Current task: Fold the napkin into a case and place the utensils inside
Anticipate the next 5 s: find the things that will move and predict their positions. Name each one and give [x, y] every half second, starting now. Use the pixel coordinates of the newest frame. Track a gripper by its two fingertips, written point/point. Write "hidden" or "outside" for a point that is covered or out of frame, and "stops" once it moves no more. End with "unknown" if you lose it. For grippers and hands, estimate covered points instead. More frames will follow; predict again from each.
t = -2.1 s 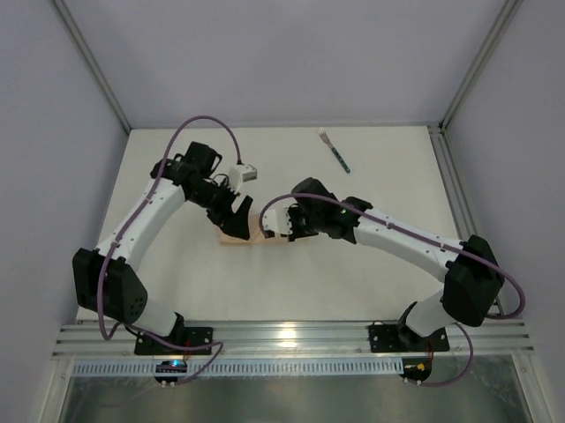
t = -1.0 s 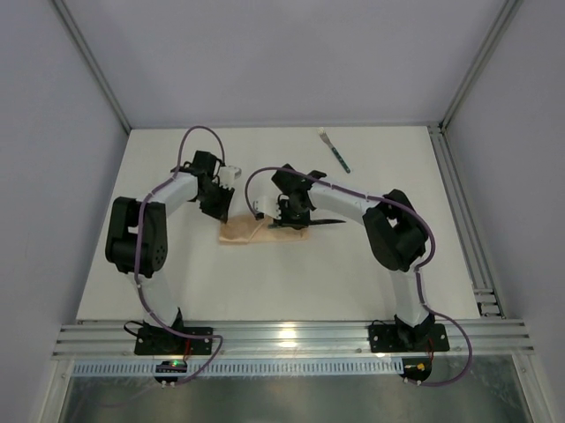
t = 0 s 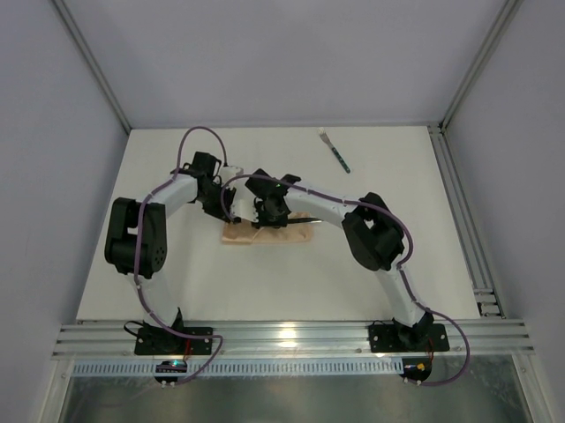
green-handled knife: [288, 221] [290, 226] [292, 226] [292, 226] [291, 225] [285, 224] [281, 224] [277, 225] [275, 226] [272, 226] [270, 226]
robot's right gripper: [276, 228]/[276, 225] [281, 230]/[280, 214] [323, 222]/[326, 208] [322, 226]/[323, 219] [319, 227]/[320, 227] [314, 229]/[315, 228] [308, 227]/[310, 222] [320, 223]/[321, 221] [320, 227]/[320, 227] [312, 228]/[312, 228] [303, 225]/[303, 225]

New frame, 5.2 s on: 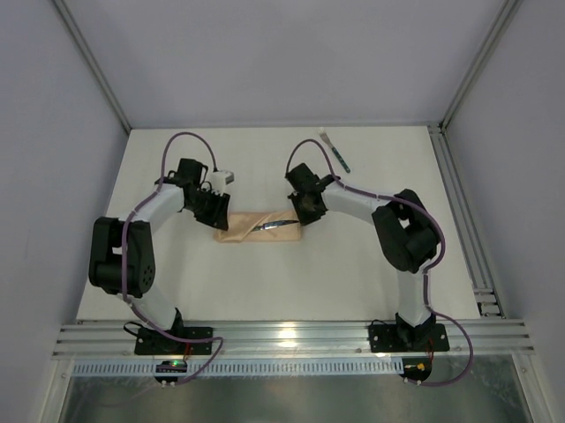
robot's left gripper: [221, 226]/[228, 228] [208, 225]/[218, 229] [213, 239]/[218, 240] [217, 239]/[220, 240] [217, 239]/[220, 240] [217, 240]/[220, 241] [218, 240]/[220, 241] [214, 204]/[224, 208] [251, 208]/[260, 216] [260, 214]/[266, 220] [263, 215]/[270, 221]
robot's right gripper: [305, 223]/[306, 223] [280, 212]/[287, 201] [273, 231]/[277, 221] [273, 240]/[275, 234] [274, 228]/[279, 219] [275, 226]/[281, 217] [276, 234]/[281, 226] [274, 240]/[278, 232] [285, 226]/[287, 225] stops

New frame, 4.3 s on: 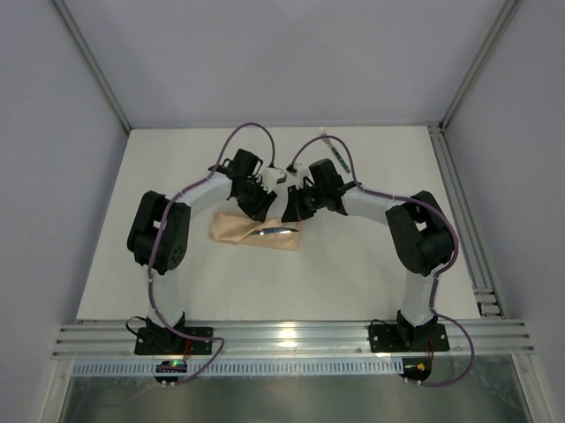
green-handled fork: [335, 151] [335, 151] [335, 151] [335, 151] [335, 151] [335, 151] [333, 151] [305, 149] [277, 148] [243, 156] [201, 176]
robot's left gripper: [258, 213]/[264, 220] [263, 214]/[270, 221] [265, 220]/[268, 222] [267, 221]/[268, 222] [266, 210]/[273, 217] [278, 222]/[282, 231] [243, 196]/[251, 203] [230, 195]/[239, 201] [223, 203]/[232, 212] [198, 205]/[217, 227] [197, 202]/[215, 215]
robot's right gripper: [283, 221]/[283, 221] [284, 226]/[284, 226] [282, 232]/[283, 232] [278, 242]/[279, 242] [282, 231]/[286, 229] [300, 224]/[308, 224] [340, 161]/[354, 162] [346, 172]/[347, 172] [341, 184]/[342, 183] [244, 214]/[244, 213] [218, 221]/[219, 221]

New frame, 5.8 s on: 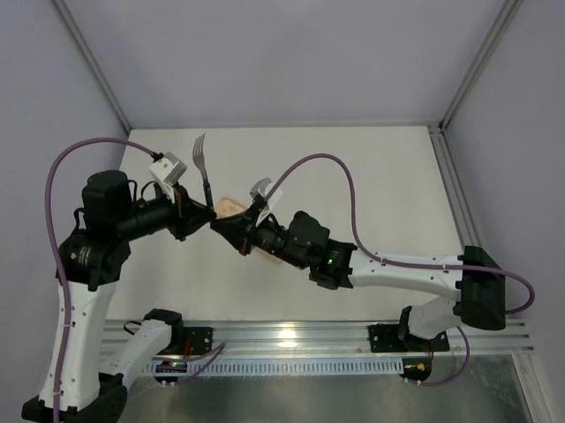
green-handled fork: [206, 181] [215, 200] [226, 221] [231, 222] [243, 220] hidden [289, 243] [286, 240] [284, 237] [282, 234] [281, 232]
robot's left gripper: [215, 211]/[217, 212] [217, 232]/[218, 233] [219, 247]/[220, 248] [218, 247]/[218, 248] [216, 244]/[218, 248] [199, 203]/[216, 211] [212, 203]/[223, 207] [215, 200]/[224, 203] [221, 203]/[223, 204] stops
robot's right gripper: [213, 223]/[213, 222] [246, 249]/[247, 219] [233, 260]/[217, 244] [224, 237]/[217, 230] [228, 236]/[226, 233] [281, 245]/[281, 241] [278, 243]/[279, 240] [277, 241]/[279, 239] [270, 233]/[271, 231] [264, 230]/[267, 227] [267, 223]/[275, 213]

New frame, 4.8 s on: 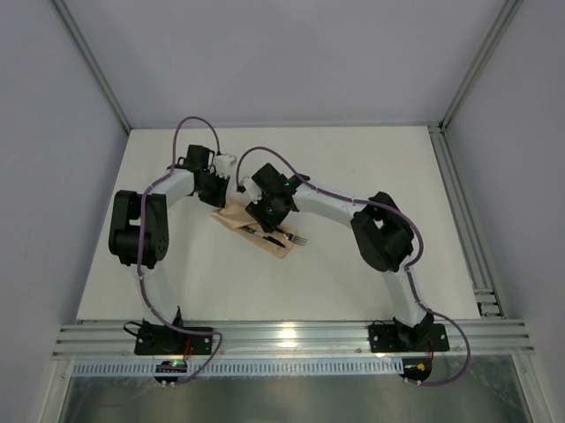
green-handled fork: [281, 232] [282, 232] [282, 232] [282, 232] [282, 232] [274, 233] [270, 233] stops
robot's left gripper: [223, 205]/[225, 206] [223, 207]/[225, 208] [223, 209]/[225, 210] [223, 208]/[225, 209] [223, 209]/[225, 209] [224, 210]/[225, 211] [224, 211]/[225, 211] [224, 211]/[226, 212] [223, 211]/[227, 213] [216, 208]/[222, 211] [215, 217]/[221, 219]
robot's right gripper: [265, 231]/[273, 221] [305, 229]/[315, 226] [306, 238]/[309, 238] [308, 237]/[311, 237] [308, 241]/[312, 242] [302, 240]/[302, 240] [293, 240]/[293, 240] [290, 236]/[290, 236] [289, 233]/[294, 236] [294, 245]/[298, 246] [294, 251]/[297, 251]

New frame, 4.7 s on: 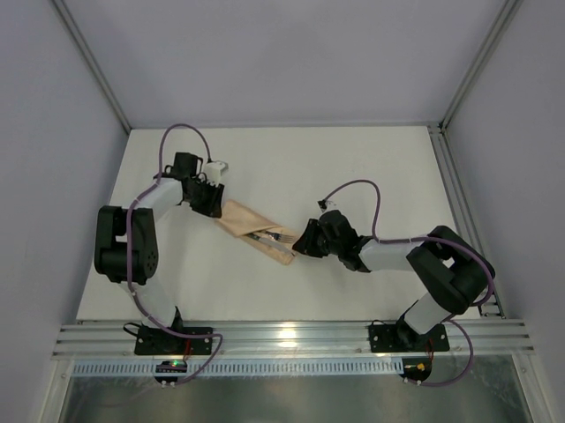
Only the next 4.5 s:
green-handled knife: [268, 242] [268, 242] [268, 242] [267, 242] [265, 242] [262, 240] [258, 237] stops
robot's left gripper: [215, 213]/[221, 216] [215, 217]/[220, 219] [216, 218]/[220, 219] [218, 219]/[220, 220] [219, 219]/[219, 220] [220, 219]/[220, 219] [219, 219]/[219, 219] [215, 217]/[218, 218] [205, 208]/[215, 212] [195, 200]/[206, 205]
robot's right gripper: [294, 247]/[297, 247] [290, 249]/[293, 248] [285, 250]/[289, 248] [282, 254]/[287, 250] [284, 255]/[288, 252] [280, 252]/[282, 250] [271, 247]/[273, 246] [267, 245]/[275, 238] [297, 238]/[308, 236] [291, 236]/[296, 237]

